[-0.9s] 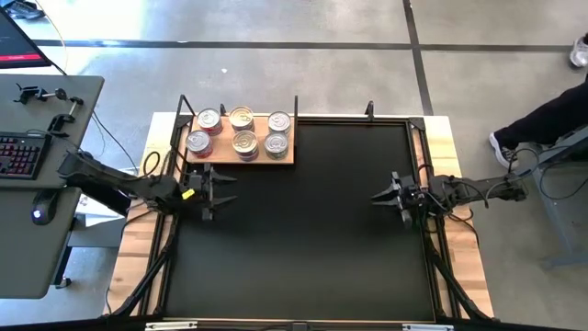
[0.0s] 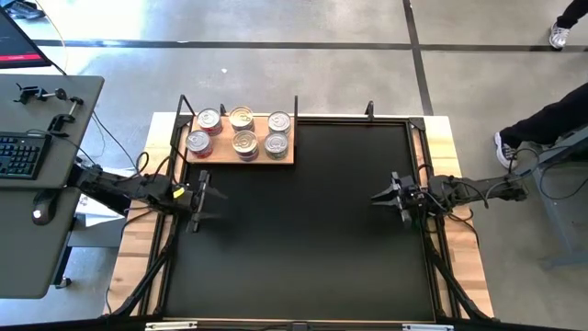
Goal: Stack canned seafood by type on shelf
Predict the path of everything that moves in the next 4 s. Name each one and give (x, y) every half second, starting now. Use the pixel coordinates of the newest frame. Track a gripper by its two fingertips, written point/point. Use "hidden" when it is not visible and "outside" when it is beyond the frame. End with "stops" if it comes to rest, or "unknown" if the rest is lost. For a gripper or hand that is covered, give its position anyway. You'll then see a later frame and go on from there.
left gripper: (228, 198)/(222, 216) (229, 192)/(225, 208) (230, 186)/(228, 200) (231, 181)/(231, 193) stops

